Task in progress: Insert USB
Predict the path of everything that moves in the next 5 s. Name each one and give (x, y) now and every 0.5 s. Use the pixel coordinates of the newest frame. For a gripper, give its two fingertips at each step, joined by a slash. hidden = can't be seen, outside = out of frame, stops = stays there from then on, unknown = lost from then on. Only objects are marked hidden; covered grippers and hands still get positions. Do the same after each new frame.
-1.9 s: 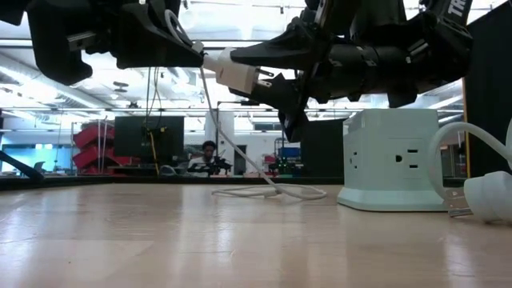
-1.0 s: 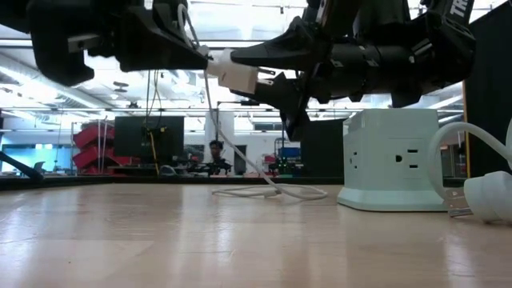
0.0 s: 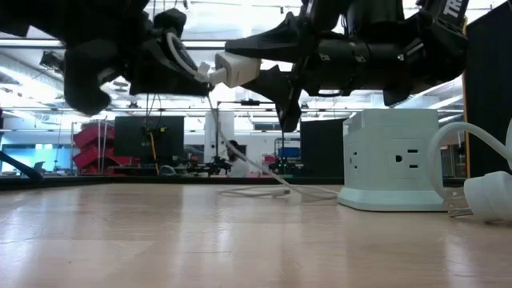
white USB wall charger: (238, 68) (237, 73) (236, 79) (237, 89) (237, 82) (237, 68) (239, 56) (241, 46) (240, 50) (240, 52) (240, 47)
robot's left gripper: (211, 87)/(209, 89) (168, 121)/(165, 123) (189, 25)/(185, 24) (204, 4)/(194, 4) (206, 22)/(202, 27) (216, 45)/(213, 55) (224, 50)/(224, 61) (231, 39)/(231, 49) (241, 35)/(243, 47) (237, 45)/(238, 50) (234, 48)/(234, 61)
robot's right gripper: (226, 53)/(225, 71) (225, 54)/(225, 71) (225, 69)/(227, 83) (226, 84)/(228, 98) (225, 67)/(227, 82) (225, 59)/(226, 75) (227, 45)/(229, 61) (230, 32)/(232, 49) (230, 33)/(232, 50) (230, 38)/(232, 54) (230, 32)/(232, 49)

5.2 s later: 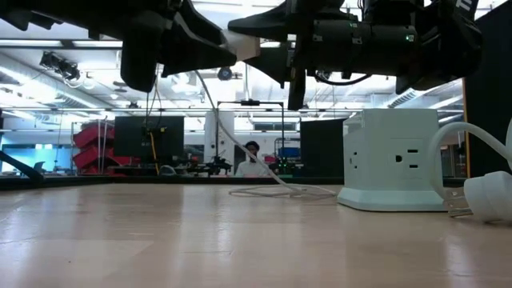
white USB wall charger: (240, 45) (241, 45) (241, 45) (239, 47) (237, 46) (238, 51) (241, 71) (246, 89) (249, 100) stops
white USB cable: (251, 155) (251, 155) (250, 154) (250, 155) (251, 156) (249, 159) (243, 169) (236, 175) stops
robot's left gripper: (234, 44)/(235, 60) (235, 43)/(236, 52) (239, 39)/(242, 49) (237, 52)/(239, 60) (234, 40)/(236, 49) (235, 57)/(234, 65) (239, 79)/(233, 78) (246, 94)/(241, 91) (251, 101)/(244, 98) stops
robot's right gripper: (230, 30)/(231, 47) (230, 30)/(232, 47) (230, 30)/(231, 47) (229, 36)/(231, 54) (230, 11)/(230, 40) outside outside outside/(382, 36) (399, 55)/(368, 74) (422, 103)/(392, 118) (409, 117)/(385, 134)

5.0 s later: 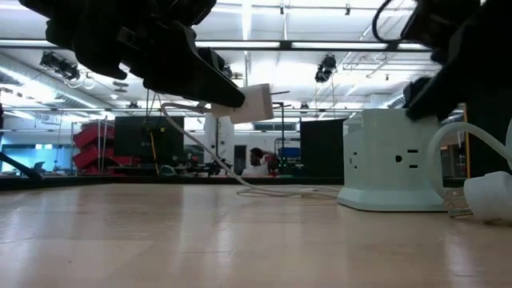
white USB wall charger: (250, 103) (250, 103) (248, 106) (247, 110) (247, 113) (248, 112) (252, 105) (257, 100) (261, 97) (263, 96) (275, 115)
white USB cable: (235, 176) (235, 176) (235, 178) (237, 180) (238, 183) (238, 183) (238, 181) (239, 178) (241, 177) (244, 177) (251, 180)
white power outlet tower: (392, 160) (390, 160) (376, 153) (353, 131) (331, 109) (330, 102) (332, 102) (330, 102) (325, 100) (320, 97) (335, 111)
white power cord with three-prong plug: (477, 179) (471, 188) (469, 183) (470, 180) stops
robot's left gripper: (250, 103)/(244, 100) (250, 103)/(244, 100) (248, 107)/(242, 104) (249, 111)/(244, 108) (248, 113)/(243, 110) (249, 112)/(244, 109) (253, 106)/(248, 101) (259, 96)/(254, 90) (263, 94)/(260, 87) (265, 92)/(263, 85) (245, 89)/(240, 82)
robot's right gripper: (409, 117)/(385, 134) (390, 184)/(371, 188) (375, 175)/(358, 175) (323, 120)/(311, 132) (321, 124)/(309, 135) (327, 122)/(313, 135) (327, 121)/(314, 135) (325, 121)/(313, 134) (309, 113)/(302, 125) (306, 114)/(301, 124) (330, 133)/(321, 143)

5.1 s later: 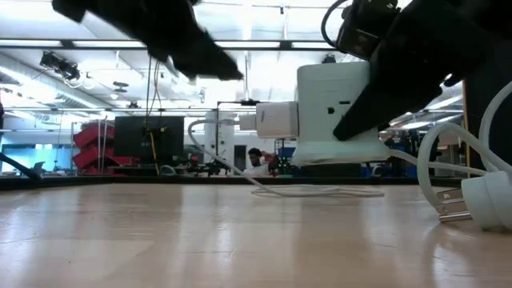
white USB wall charger: (278, 120) (297, 155) (300, 156) (303, 157) (305, 158) stops
white USB cable: (253, 181) (265, 182) (263, 182) (261, 182) stops
white power outlet tower: (339, 114) (356, 147) (361, 149) (366, 150) (369, 154) stops
robot's left gripper: (240, 75)/(235, 66) (242, 59)/(237, 48) (265, 64)/(263, 56) (268, 56)/(267, 45) (268, 56)/(267, 46) (268, 56)/(267, 46) (268, 56)/(267, 45) (268, 56)/(267, 45) (265, 63)/(265, 54) (263, 68)/(262, 59) (262, 73)/(256, 64)
robot's right gripper: (334, 137)/(325, 146) (354, 170)/(345, 173) (354, 172)/(347, 179) (349, 155)/(340, 172) (350, 149)/(338, 167) (336, 89)/(329, 115) (325, 81)/(322, 107) (320, 83)/(322, 107) (329, 73)/(329, 95) (337, 35)/(332, 65) (368, 96)/(359, 118)

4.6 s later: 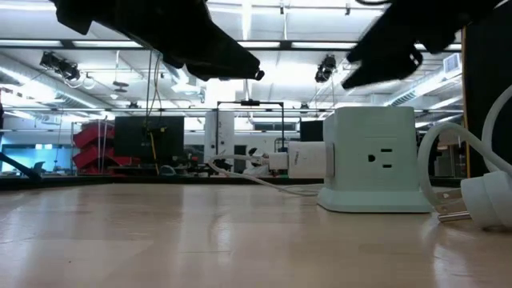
white USB wall charger: (307, 160) (305, 161) (275, 148) (276, 156) (278, 162) stops
white USB cable: (258, 180) (258, 182) (257, 166) (252, 176) (248, 182) stops
white power outlet tower: (373, 160) (370, 158) (338, 148) (334, 157) (335, 162) stops
robot's left gripper: (261, 73)/(258, 65) (266, 78)/(261, 69) (276, 89)/(271, 78) (276, 90)/(271, 78) (276, 89)/(272, 77) (276, 91)/(273, 79) (276, 91)/(273, 78) (276, 91)/(273, 78) (275, 93)/(272, 81) (263, 128)/(258, 125) (273, 141)/(272, 141)
robot's right gripper: (347, 60)/(342, 84) (361, 110)/(351, 127) (328, 121)/(316, 133) (314, 82)/(308, 103) (309, 71)/(304, 91) (313, 78)/(304, 107) (323, 106)/(311, 118) (327, 123)/(318, 132) (316, 187)/(310, 182) (314, 184)/(310, 180) (314, 183)/(310, 180)

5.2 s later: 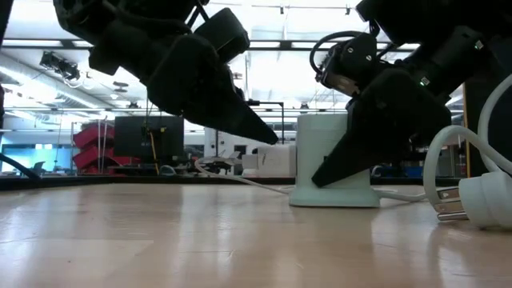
white USB wall charger: (276, 162) (275, 162) (274, 163) (266, 166) (250, 164) (248, 162) (250, 161) (250, 160) (250, 159) (250, 159) (256, 124)
white USB cable: (248, 182) (248, 183) (248, 183) (245, 183) (239, 184) (238, 183) (239, 183) (239, 183) (239, 183) (239, 183) (247, 169)
robot's left gripper: (275, 140)/(274, 139) (281, 155)/(280, 155) (280, 157)/(278, 158) (272, 166)/(270, 168) (248, 162)/(245, 164) (250, 159)/(247, 161) (253, 156)/(250, 158) (254, 154)/(251, 156) (254, 154)/(251, 156) (254, 155)/(251, 156) (260, 133)/(257, 136)
robot's right gripper: (313, 181)/(309, 179) (312, 180)/(308, 178) (313, 181)/(308, 179) (315, 186)/(313, 182) (316, 186)/(315, 183) (322, 146)/(317, 156) (327, 116)/(322, 130) (318, 99)/(313, 120) (295, 66)/(290, 106) (270, 20)/(268, 65) (268, 40)/(272, 84)

